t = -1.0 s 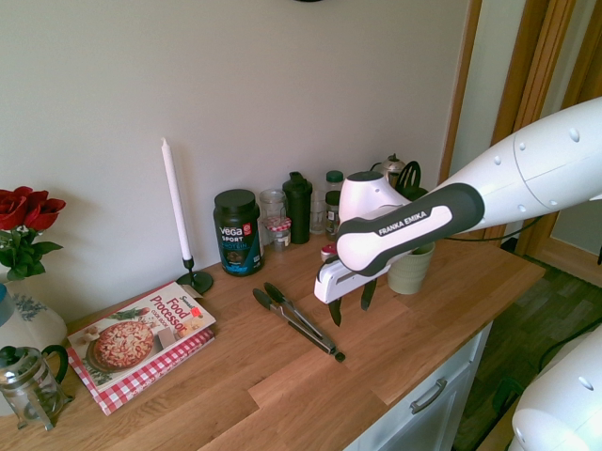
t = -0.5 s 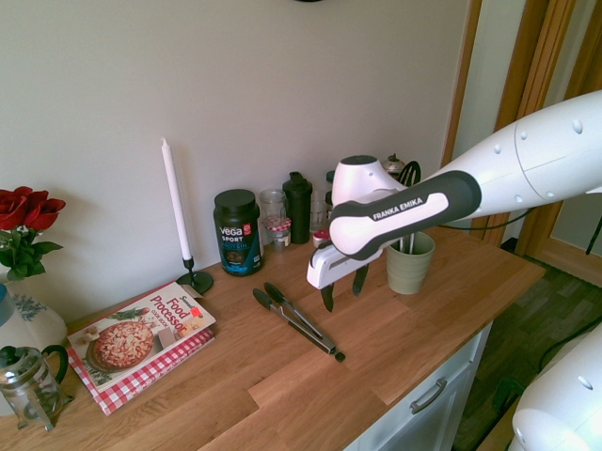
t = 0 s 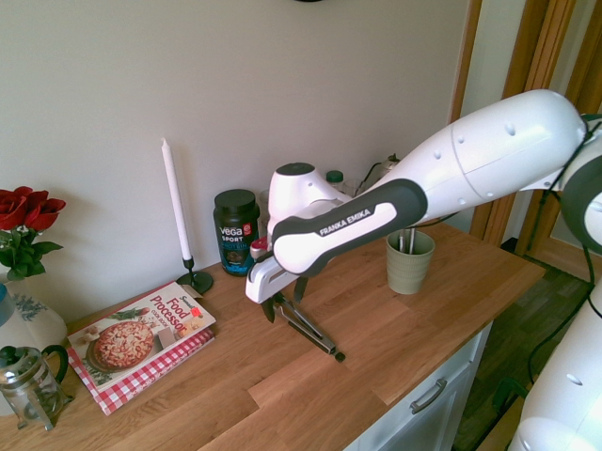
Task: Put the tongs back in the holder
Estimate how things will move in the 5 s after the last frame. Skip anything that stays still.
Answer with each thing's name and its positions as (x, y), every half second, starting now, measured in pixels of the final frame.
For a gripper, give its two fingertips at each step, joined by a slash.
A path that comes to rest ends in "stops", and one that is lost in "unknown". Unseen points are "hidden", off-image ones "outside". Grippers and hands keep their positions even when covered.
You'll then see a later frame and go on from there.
metal tongs with black tips: (295, 319) (295, 319) (295, 320) (295, 322) (296, 325) (300, 317) (326, 238) (385, 195) (416, 173) (409, 177) (401, 196)
robot gripper: (272, 322)/(297, 303) (262, 326)/(287, 307) (261, 329)/(284, 310) (265, 328)/(280, 314) (272, 324)/(280, 316) (278, 314)/(284, 308) (306, 224)/(314, 220) (371, 175)/(380, 173) (408, 154)/(419, 154) (403, 158)/(415, 158) (396, 178)/(408, 178)

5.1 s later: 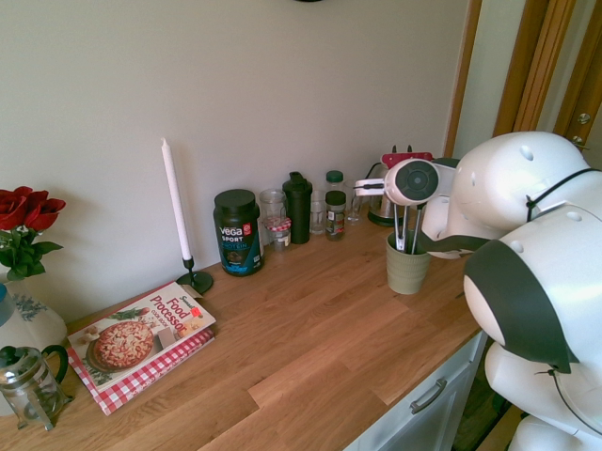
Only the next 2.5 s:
metal tongs with black tips: (401, 202) (405, 218) (406, 226) (405, 226) hidden hidden
robot gripper: (395, 184)/(407, 184) (398, 199)/(412, 199) (388, 206)/(423, 205) (357, 222)/(397, 221) (326, 279)/(362, 275) (360, 300)/(391, 292)

